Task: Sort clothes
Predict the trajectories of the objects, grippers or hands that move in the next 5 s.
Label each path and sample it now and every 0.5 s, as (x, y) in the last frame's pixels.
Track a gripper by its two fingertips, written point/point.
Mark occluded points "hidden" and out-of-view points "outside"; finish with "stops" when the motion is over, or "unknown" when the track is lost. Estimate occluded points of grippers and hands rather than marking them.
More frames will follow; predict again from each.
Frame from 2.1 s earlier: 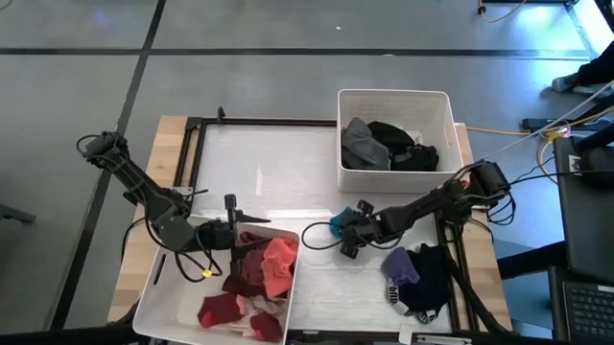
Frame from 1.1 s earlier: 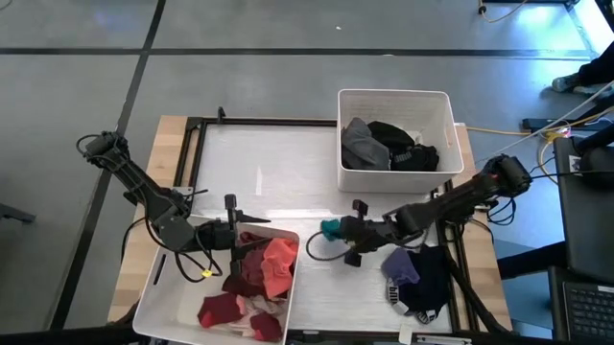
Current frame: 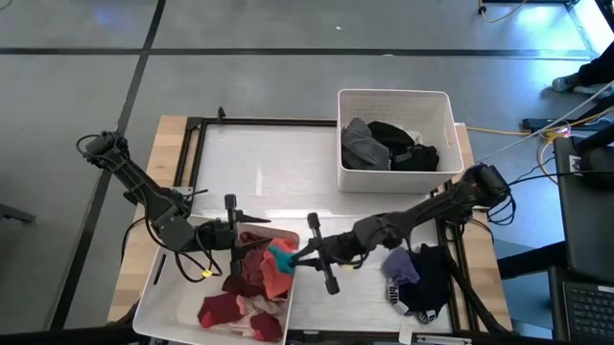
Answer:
teal sock: (281, 259) (265, 266) (254, 285) (250, 311) stops
coral red sock: (277, 273) (271, 291) (266, 313) stops
robot's right gripper: (288, 266)/(287, 264) (265, 275)/(265, 273) (267, 279)/(263, 263) (302, 270)/(298, 246) (350, 273)/(349, 250) (381, 275)/(385, 255) (396, 270)/(402, 253) (397, 277)/(402, 260) (399, 271)/(403, 261) (401, 266)/(401, 265) (392, 269)/(392, 269)

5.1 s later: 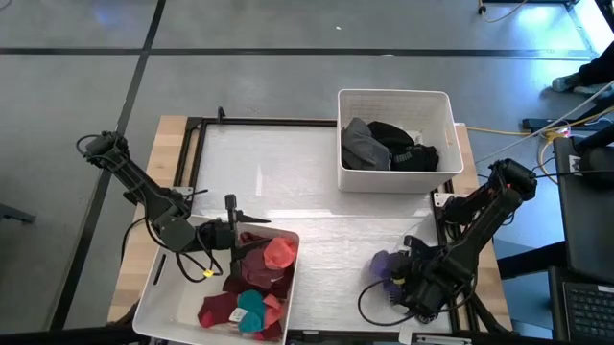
purple sock: (386, 267) (374, 271) (357, 274) (339, 276) (322, 276) (307, 269) (293, 261) (286, 260) (280, 260) (274, 265) (262, 288)
robot's right gripper: (389, 270)/(390, 270) (379, 272)/(379, 272) (361, 274)/(361, 273) (343, 279)/(343, 279) (330, 278)/(330, 278) (316, 266)/(316, 266) (301, 258)/(301, 258) (290, 254)/(290, 254) (282, 257)/(282, 257) (282, 255)/(282, 254) (284, 259)/(283, 251)

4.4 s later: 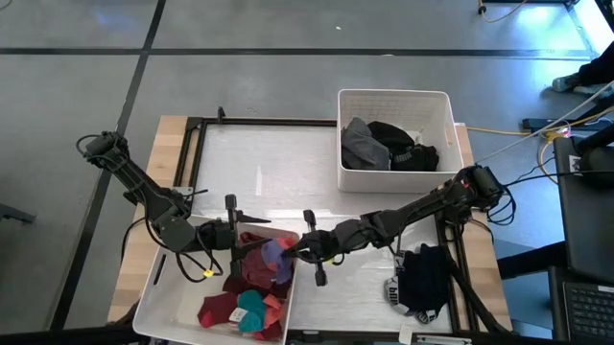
purple sock: (276, 261) (264, 284) (254, 302) stops
robot's right gripper: (282, 255)/(282, 254) (284, 258)/(283, 252) (294, 262)/(291, 248) (343, 280)/(338, 267) (376, 286)/(375, 274) (390, 294)/(391, 283) (406, 285)/(409, 274) (415, 282)/(419, 272) (415, 278)/(418, 269) (415, 276)/(416, 275) (415, 278)/(415, 278)

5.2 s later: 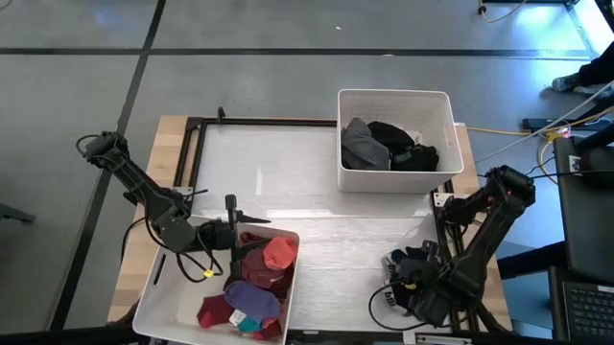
navy underwear with lettered waistband: (412, 280) (391, 269) (373, 246) (369, 208) (384, 157) (398, 122) (404, 131) (405, 140) stops
robot's right gripper: (413, 275)/(413, 275) (394, 267)/(394, 267) (373, 239)/(373, 238) (366, 202)/(366, 201) (388, 145)/(389, 144) (406, 97)/(407, 97) (412, 104)/(413, 103) (400, 130)/(401, 130) (398, 138)/(399, 137) (396, 138)/(404, 131) (394, 127)/(404, 120)

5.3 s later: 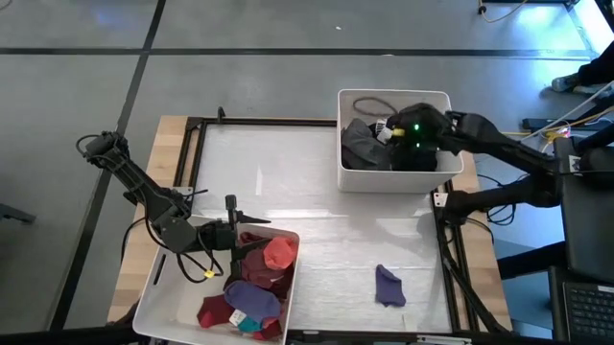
purple sock: (390, 287) (390, 287) (390, 287) (390, 287) (390, 287) (390, 287) (389, 284) (383, 280) (377, 277) (351, 275) (319, 275)
robot's right gripper: (385, 140)/(394, 131) (376, 188)/(381, 177) (382, 242)/(383, 228) (385, 276)/(386, 262) (388, 283)/(390, 270) (389, 281)/(392, 269) (387, 278)/(389, 269) (387, 273)/(387, 272) (379, 273)/(379, 273) (354, 271)/(354, 270) (327, 277)/(327, 275)

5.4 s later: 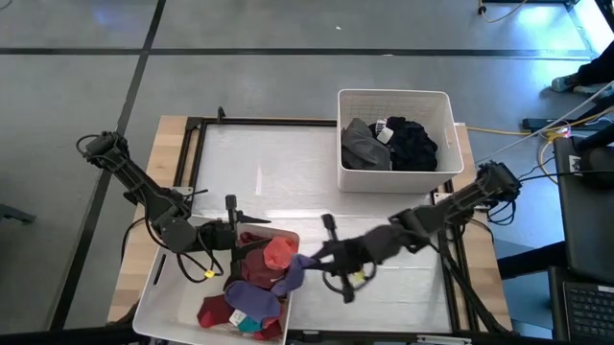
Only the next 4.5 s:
purple sock: (294, 274) (274, 279) (260, 284) (249, 285) (243, 284) stops
robot's left gripper: (272, 223)/(273, 239) (271, 223)/(273, 239) (271, 223)/(273, 239) (271, 224)/(273, 239) (269, 210)/(270, 225) (277, 178)/(277, 190) (276, 173)/(276, 175) (269, 180)/(269, 180) (263, 183)/(263, 183) (254, 187)/(254, 187)
robot's right gripper: (302, 269)/(302, 267) (273, 270)/(272, 268) (267, 276)/(266, 272) (280, 278)/(275, 260) (321, 247)/(320, 233) (358, 228)/(357, 216) (380, 216)/(380, 212) (377, 220)/(377, 220) stops

